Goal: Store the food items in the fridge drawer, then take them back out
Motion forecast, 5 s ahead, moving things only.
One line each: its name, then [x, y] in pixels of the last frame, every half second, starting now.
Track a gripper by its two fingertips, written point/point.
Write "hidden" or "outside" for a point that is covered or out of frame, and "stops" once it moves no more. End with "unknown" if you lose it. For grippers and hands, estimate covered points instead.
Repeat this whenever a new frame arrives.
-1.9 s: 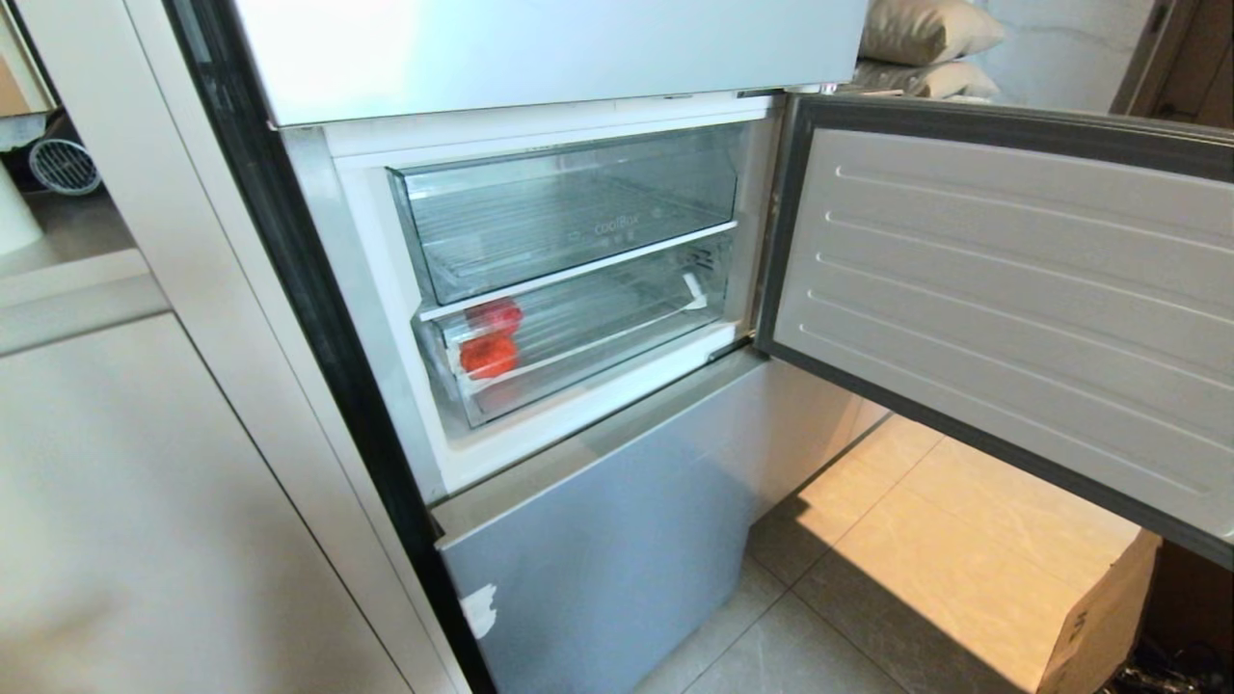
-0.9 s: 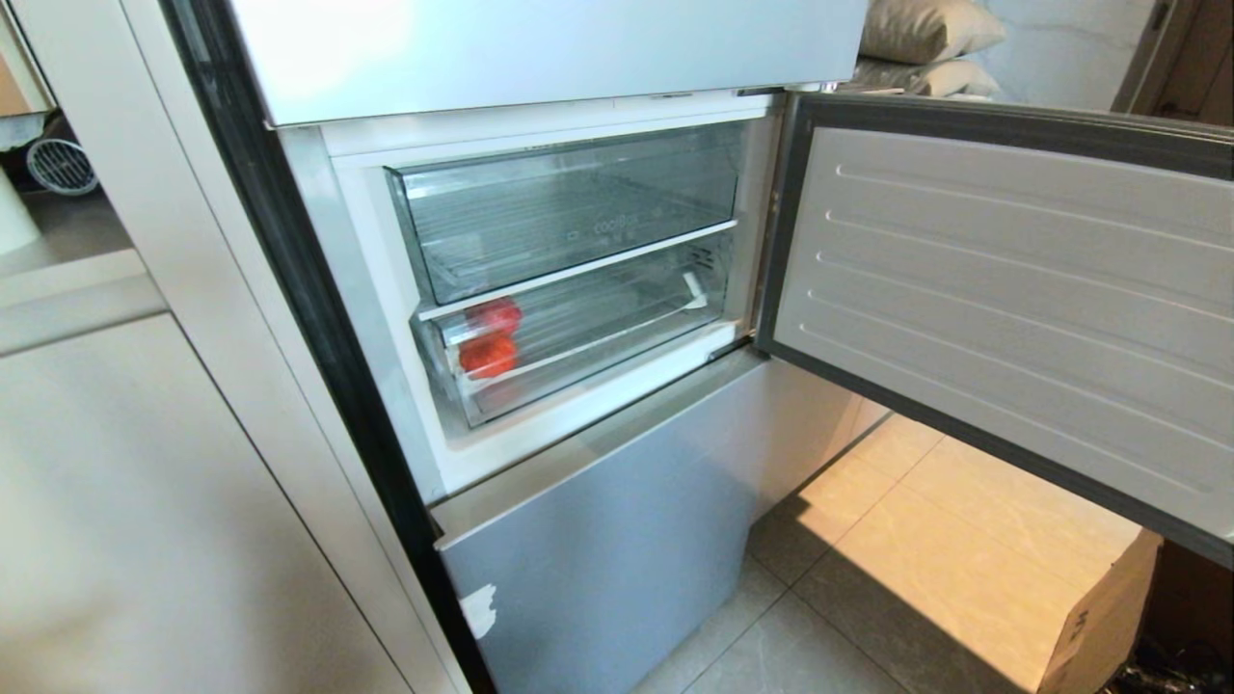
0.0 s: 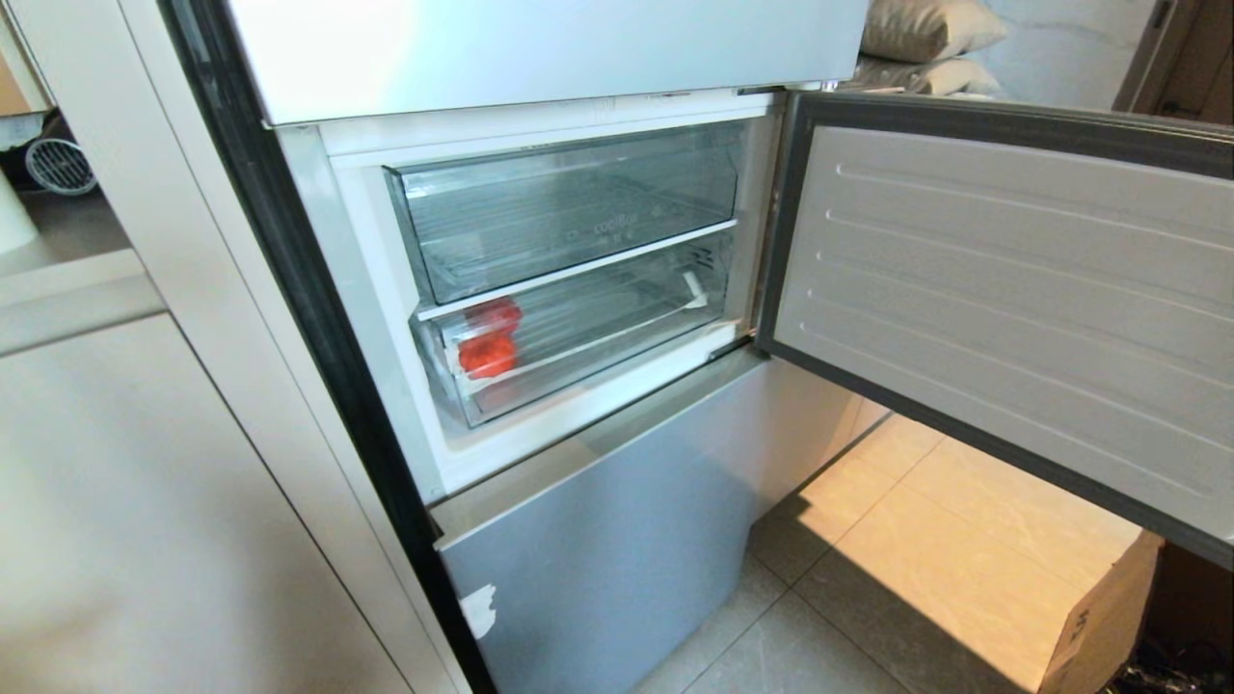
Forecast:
silver fridge door: [1018, 303] [1021, 327] [1025, 355] [1026, 378] [1019, 388] [995, 398] [738, 351] [581, 310] [565, 289] stops
right gripper: outside outside outside outside outside outside outside [717, 279]/[722, 274] [752, 312]/[758, 307] outside outside

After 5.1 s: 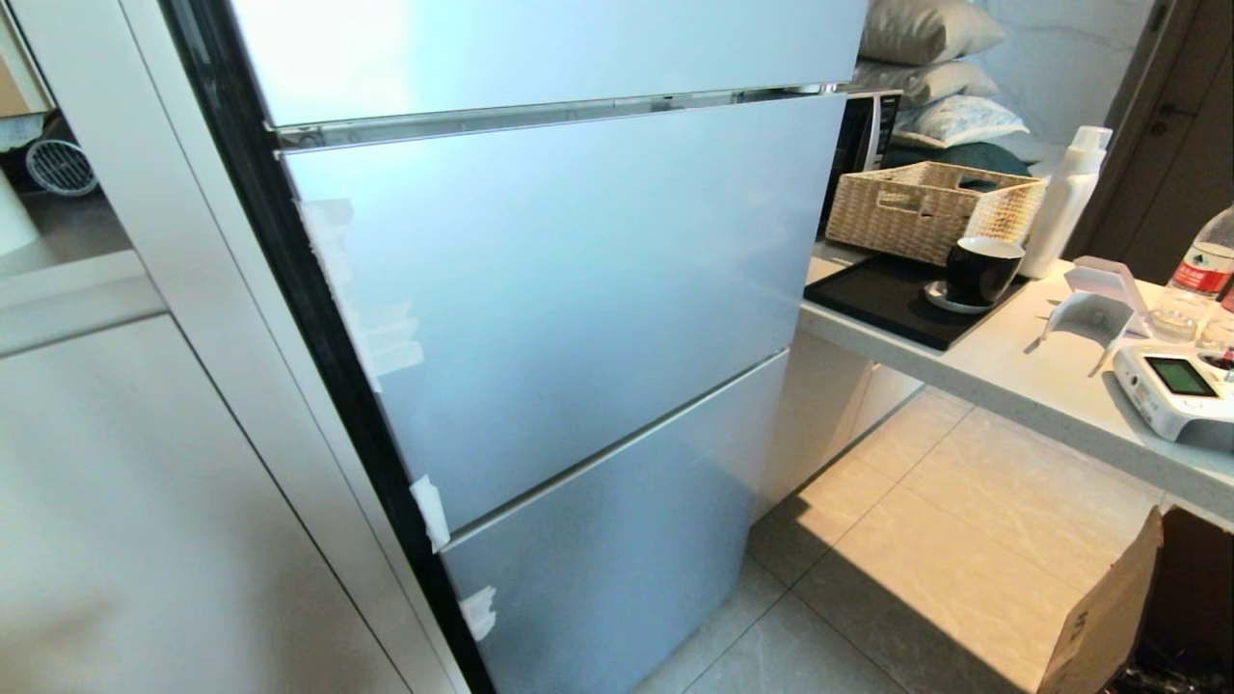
left gripper: outside outside outside [48, 671]/[56, 681] [151, 486]/[157, 497] [208, 422]/[213, 433] [211, 410]/[217, 421] [226, 392]/[232, 404] [285, 351]/[291, 363] [334, 326]/[340, 338] [350, 331]/[355, 342]

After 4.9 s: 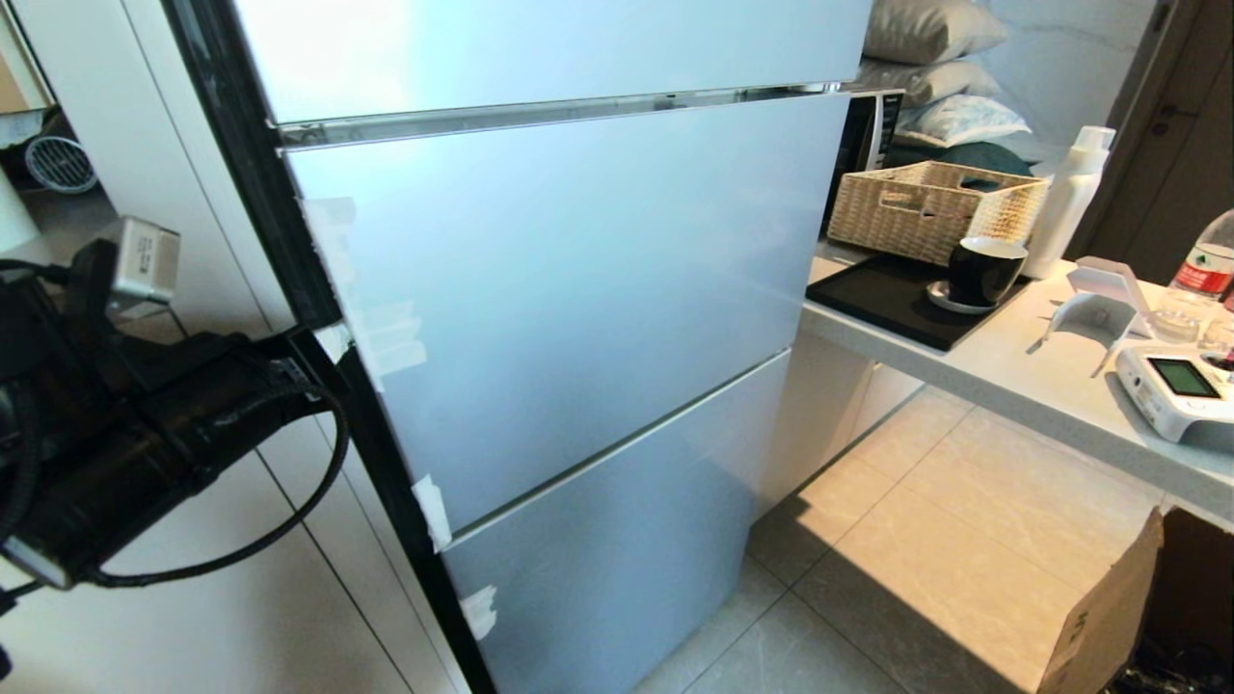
silver fridge door: [567, 289] [577, 304] [597, 326] [666, 363] [876, 384] [1020, 364] [1020, 321] [1019, 306] [1020, 314] stops
left gripper: [347, 328]/[353, 339] [366, 349]/[370, 361] [393, 422]/[398, 434] [296, 536]/[304, 551] outside outside outside outside outside outside outside

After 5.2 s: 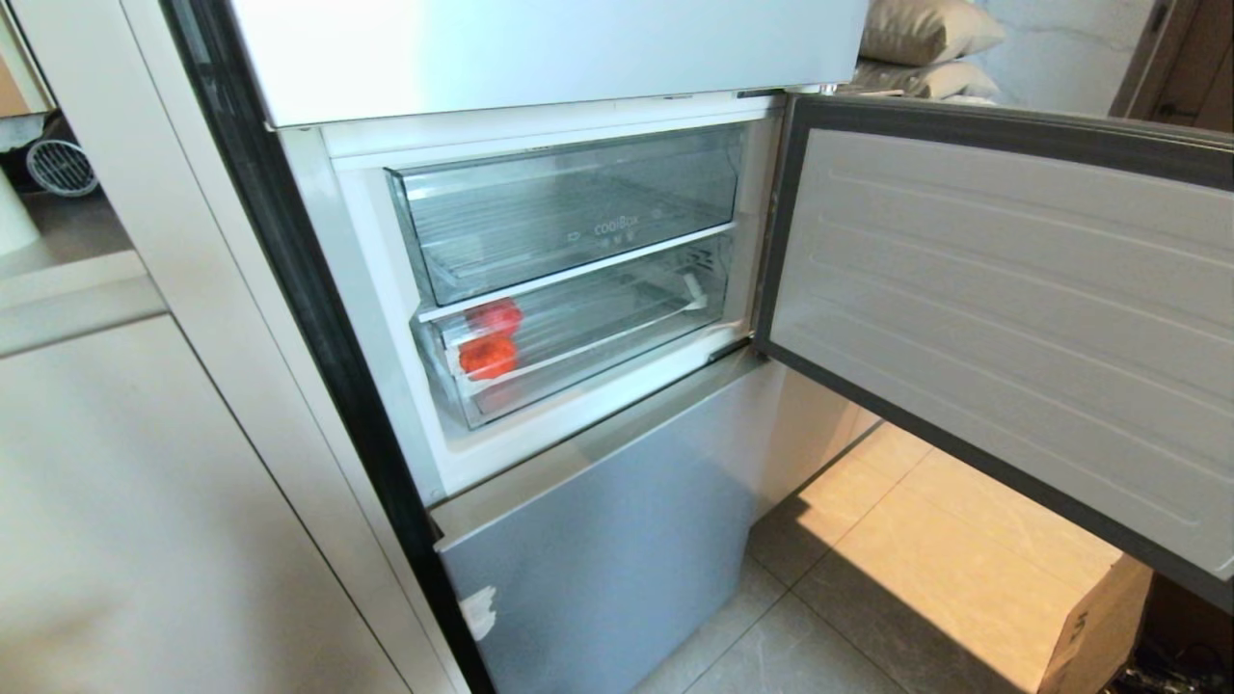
silver fridge door: [1020, 318] [1054, 324] hidden hidden hidden hidden hidden hidden hidden hidden hidden
clear plastic fridge drawer: [580, 326] [629, 322] [784, 344] [947, 367] [1068, 384] stops
red apple: [494, 324] [537, 318] [676, 326] [822, 335] [931, 342] stops
orange fruit: [488, 355] [533, 349] [671, 357] [816, 366] [923, 372] stops
right gripper: outside outside outside outside outside outside [994, 461]/[1058, 456] [916, 407]/[996, 398] [895, 387]/[979, 380] [886, 378]/[971, 370] [883, 370]/[961, 361]

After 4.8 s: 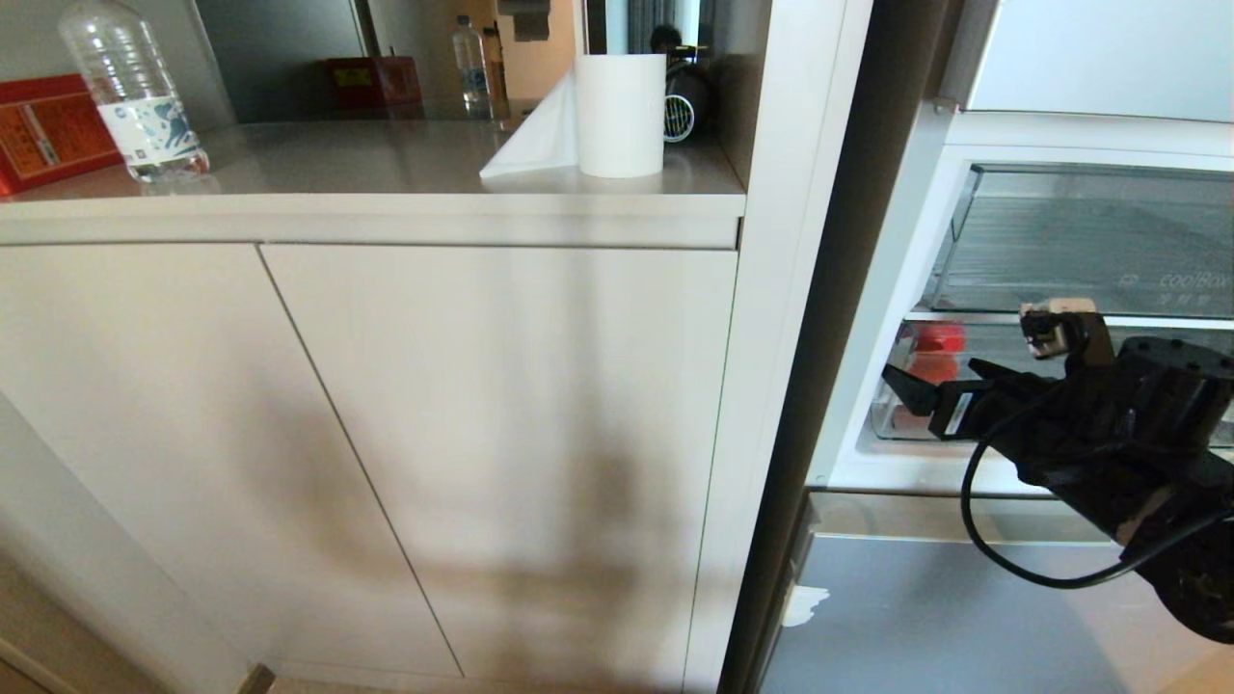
clear plastic fridge drawer: [1072, 386] [1072, 386] [1072, 386] [1075, 390] [1084, 411] [1091, 434] [1093, 440] stops
red apple: [935, 343] [935, 343] [935, 343] [940, 345] [958, 360] [984, 389] [989, 395] [989, 395] [989, 395] [993, 398] [998, 402]
orange fruit: [927, 374] [927, 374] [927, 374] [935, 382] [958, 409] [989, 445] [995, 453] [995, 453] [995, 453] [999, 458] [1004, 464]
right gripper: [883, 372]/[970, 362] [883, 367]/[949, 359] [890, 368]/[907, 364] [899, 379]/[908, 375] [929, 414]/[945, 409] [973, 463]/[997, 456] [1003, 503]/[1072, 484] [1180, 419]/[1231, 415] [1118, 364]/[1180, 366] [1094, 390]/[1164, 388] [1076, 412]/[1154, 406]

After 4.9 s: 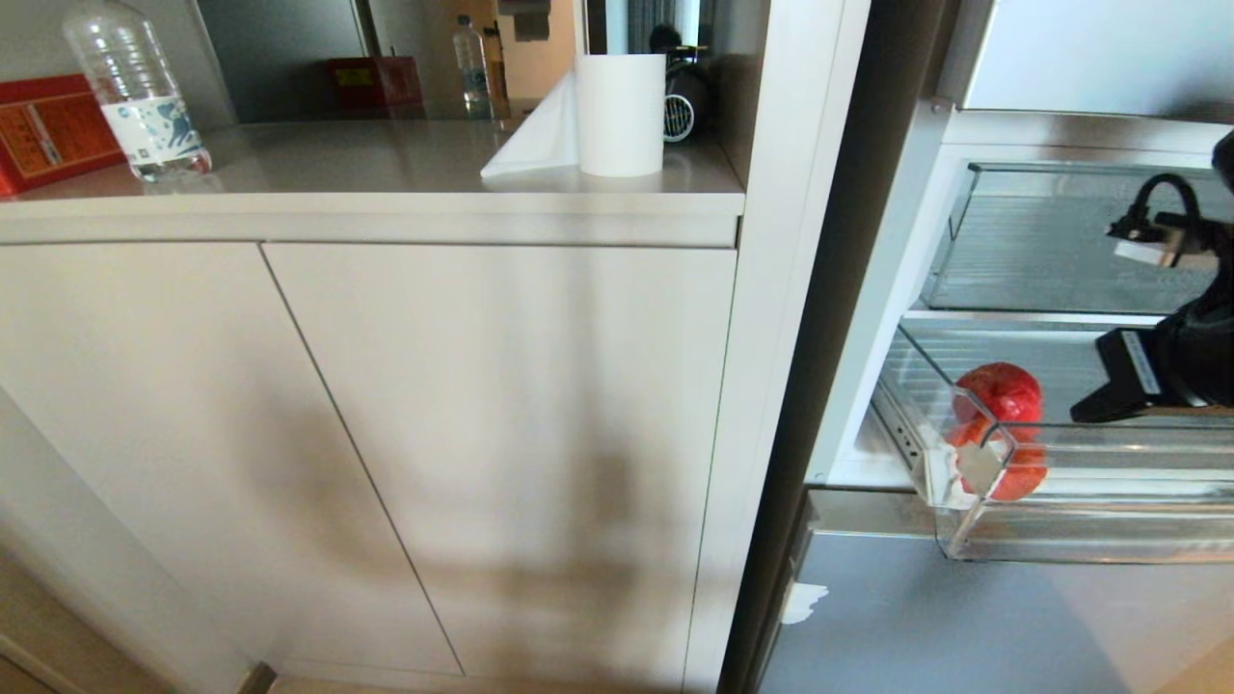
clear plastic fridge drawer: [1095, 445] [1100, 456] [1105, 468] [1110, 481] stops
red apple: [997, 401] [1007, 412] [1022, 428] [1036, 442] [1039, 445] [1039, 445] [1039, 445] [1038, 446] [1075, 428] [1113, 409] hidden
orange fruit: [1003, 463] [1013, 477] [1028, 497] [1042, 517] stops
right gripper: [1072, 413]/[1149, 407] [1099, 415]/[1179, 409] [1116, 459]/[1195, 451] [1100, 440]/[1191, 430] [1059, 430]/[1153, 427] [1012, 422]/[1108, 428] [989, 431]/[1091, 440] [987, 437]/[1084, 449] [1027, 422]/[1119, 432] [1059, 409]/[1157, 413] outside

